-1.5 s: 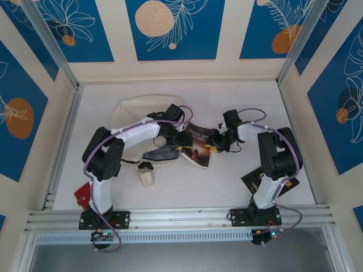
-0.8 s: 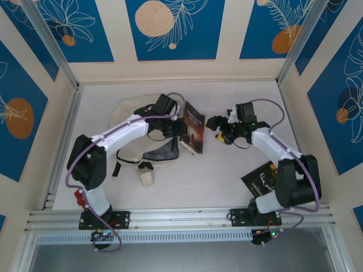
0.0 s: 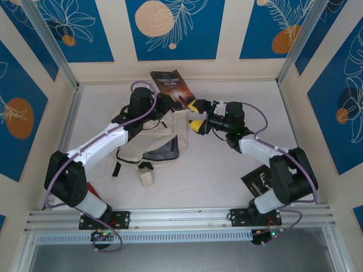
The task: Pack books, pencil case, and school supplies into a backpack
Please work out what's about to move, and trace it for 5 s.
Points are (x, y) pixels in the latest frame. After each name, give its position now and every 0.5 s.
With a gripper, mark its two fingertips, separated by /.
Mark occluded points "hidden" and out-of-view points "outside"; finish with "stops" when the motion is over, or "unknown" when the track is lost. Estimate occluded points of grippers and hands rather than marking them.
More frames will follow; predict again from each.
beige backpack: (148, 134) (148, 134) (148, 134) (148, 134) (148, 134) (148, 134) (148, 134) (155, 131) (161, 128) (165, 126) (165, 126)
Three Days to See book: (173, 90) (173, 90) (173, 90) (185, 98) (197, 107) (200, 112) (202, 117) (205, 118) (208, 120) (206, 123) (196, 127)
robot's left gripper: (173, 99)/(174, 99) (172, 95)/(173, 94) (171, 97)/(172, 96) (167, 105)/(173, 98) (141, 131)/(156, 133) (134, 144)/(147, 150) (140, 148)/(143, 149) (149, 127)/(149, 127) (167, 101)/(167, 101) (174, 102)/(174, 102) (177, 102)/(177, 102)
robot's right gripper: (192, 102)/(191, 117) (182, 93)/(180, 104) (184, 96)/(183, 99) (190, 100)/(190, 102) (208, 114)/(209, 116) (210, 120)/(211, 122) (211, 121)/(212, 122) (224, 120)/(225, 122) (235, 124)/(236, 126) (217, 131)/(218, 132) (208, 133)/(208, 134)

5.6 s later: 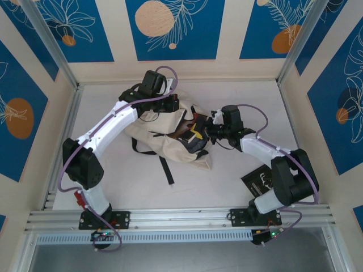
Three Days to See book: (182, 126) (174, 125) hidden hidden hidden hidden hidden hidden hidden hidden hidden
black book with antler design: (269, 181) (269, 181) (269, 181) (269, 181) (269, 181) (269, 181) (268, 180) (266, 178) (251, 168) (235, 157) (231, 155)
robot's left gripper: (179, 104)/(179, 104) (180, 105)/(180, 105) (180, 104)/(180, 104) (179, 107)/(179, 107) (172, 119)/(172, 119) (150, 120)/(158, 119) (143, 124)/(162, 121) (141, 124)/(160, 122) (150, 124)/(167, 122) (186, 125)/(201, 127) (217, 142)/(226, 146)
robot's right gripper: (194, 127)/(195, 128) (188, 126)/(188, 127) (177, 120)/(178, 122) (187, 127)/(192, 137) (217, 132)/(226, 142) (249, 143)/(259, 155) (261, 160)/(270, 174) (261, 163)/(269, 176) (229, 143)/(238, 154) (233, 137)/(245, 146) (246, 154)/(255, 164)

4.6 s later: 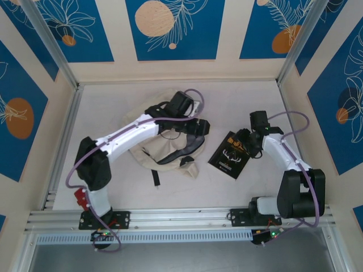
black book with antler design: (231, 155) (231, 155) (231, 155) (231, 155) (229, 148) (225, 137) (221, 126) (213, 125) (205, 125) (203, 130) (207, 139)
robot's left gripper: (195, 127)/(208, 130) (217, 146)/(226, 149) (217, 149)/(226, 153) (219, 150)/(224, 153) (219, 150)/(223, 153) (214, 129)/(227, 135) (186, 121)/(203, 123) (182, 115)/(194, 109) (183, 118)/(193, 109) (174, 123)/(187, 115) (172, 126)/(186, 121)
robot's right gripper: (241, 140)/(251, 150) (246, 155)/(254, 164) (245, 156)/(252, 164) (245, 156)/(251, 161) (248, 156)/(249, 157) (245, 143)/(245, 144) (237, 120)/(237, 120) (222, 110)/(222, 110) (213, 105)/(213, 106) (210, 116)/(210, 116) (217, 126)/(222, 132)

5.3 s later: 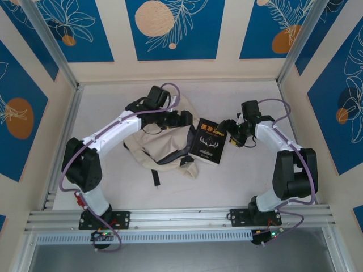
black book with antler design: (208, 142) (208, 142) (208, 142) (208, 142) (209, 141) (208, 136) (194, 109) (181, 96) (168, 86) (161, 85) (187, 95)
robot's left gripper: (178, 124)/(193, 122) (198, 134)/(208, 135) (193, 136)/(206, 138) (196, 140)/(208, 142) (200, 139)/(208, 139) (204, 141)/(207, 140) (194, 120)/(196, 119) (164, 98)/(166, 97) (160, 87)/(161, 86) (159, 91)/(160, 89) (152, 113)/(164, 106)
robot's right gripper: (222, 131)/(234, 140) (223, 140)/(230, 145) (222, 142)/(227, 146) (221, 143)/(226, 146) (221, 143)/(226, 147) (221, 143)/(226, 146) (218, 115)/(229, 126) (191, 98)/(192, 112) (177, 91)/(173, 104) (178, 92)/(177, 95) (198, 102)/(198, 104)

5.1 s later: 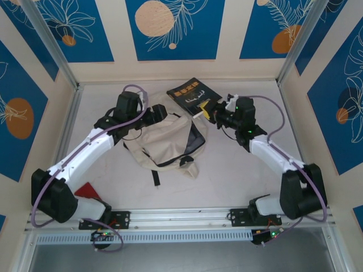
beige backpack: (164, 131) (164, 131) (165, 131) (167, 130) (169, 129) (169, 129) (171, 127) stops
black book with antler design: (194, 97) (222, 108) (226, 110) (222, 115) (210, 123) (191, 128) (178, 123) (172, 120) (169, 120) (167, 120) hidden
robot's left gripper: (152, 116)/(166, 111) (167, 134)/(182, 139) (171, 140)/(175, 143) (171, 115)/(171, 115) (174, 106)/(174, 106) (176, 107)/(177, 107) (177, 107)/(178, 107) (174, 105)/(174, 105) (171, 105)/(172, 105) stops
robot's right gripper: (205, 103)/(205, 105) (230, 114)/(231, 116) (233, 116)/(234, 118) (239, 121)/(241, 123) (220, 131)/(222, 132) (201, 132)/(202, 133) (185, 124)/(186, 126) (178, 118)/(179, 120) (175, 118)/(176, 120) (173, 117)/(174, 118) (183, 114)/(187, 121)

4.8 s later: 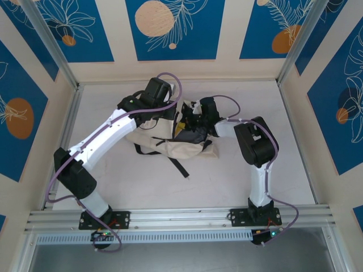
robot's left gripper: (172, 107)/(172, 107) (180, 112)/(180, 112) (182, 115)/(182, 115) (183, 116)/(183, 116) (178, 115)/(188, 115) (145, 135)/(158, 130) (149, 142)/(158, 137) (151, 140)/(159, 136) (142, 141)/(153, 134) stops
robot's right gripper: (175, 114)/(178, 119) (192, 120)/(197, 127) (184, 129)/(187, 132) (176, 127)/(179, 130) (199, 130)/(205, 135) (208, 126)/(219, 133) (195, 135)/(200, 136) (205, 124)/(212, 125) (178, 141)/(190, 137) (177, 146)/(185, 142) (183, 141)/(187, 139)

